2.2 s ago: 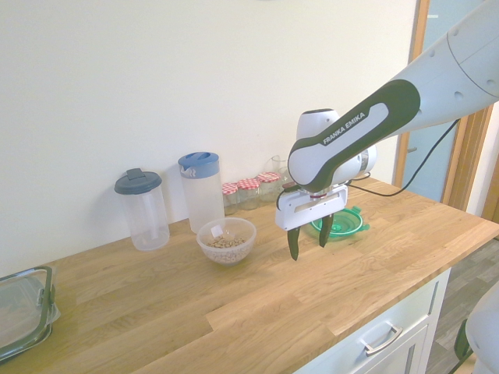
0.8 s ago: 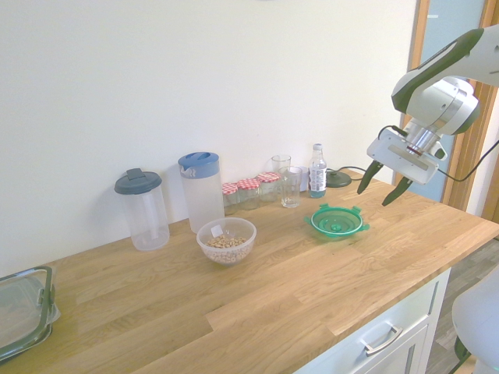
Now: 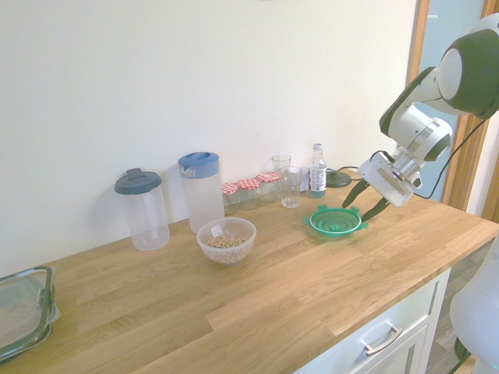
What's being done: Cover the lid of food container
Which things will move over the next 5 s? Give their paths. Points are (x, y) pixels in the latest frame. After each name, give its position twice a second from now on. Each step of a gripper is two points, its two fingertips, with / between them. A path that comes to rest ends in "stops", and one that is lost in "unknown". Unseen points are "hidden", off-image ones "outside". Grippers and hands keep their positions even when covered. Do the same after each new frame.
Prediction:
green container lid: (335, 223) (335, 223) (335, 223) (334, 223) (332, 224) (344, 218) (357, 200) (358, 170) (350, 146) (316, 138) (283, 168)
robot gripper: (343, 207)/(362, 221) (336, 211)/(359, 223) (336, 216)/(357, 223) (340, 220)/(356, 223) (342, 223)/(350, 224) (356, 215)/(360, 217) (367, 193)/(372, 194) (364, 158)/(369, 156) (351, 130)/(356, 126) (312, 121)/(314, 117) (276, 153)/(278, 149)

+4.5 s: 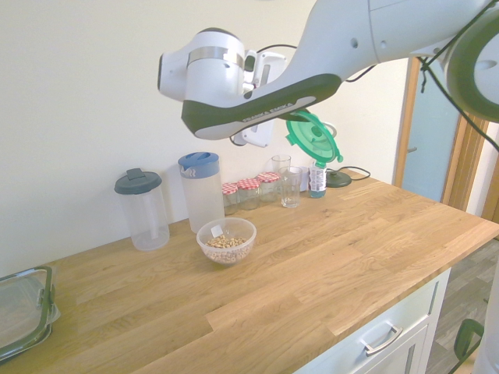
green container lid: (313, 138) (281, 171) (255, 193) (243, 199) (238, 204) (235, 210) (233, 212) (231, 214) (230, 220) (228, 227) (225, 230)
robot gripper: (310, 121)/(311, 117) (274, 155)/(276, 151) (245, 180)/(247, 176) (231, 189)/(232, 186) (225, 197)/(226, 193) (221, 204)/(223, 200) (219, 208)/(220, 202) (216, 211)/(218, 204) (216, 224)/(218, 204) (212, 239)/(218, 202) (196, 242)/(208, 203)

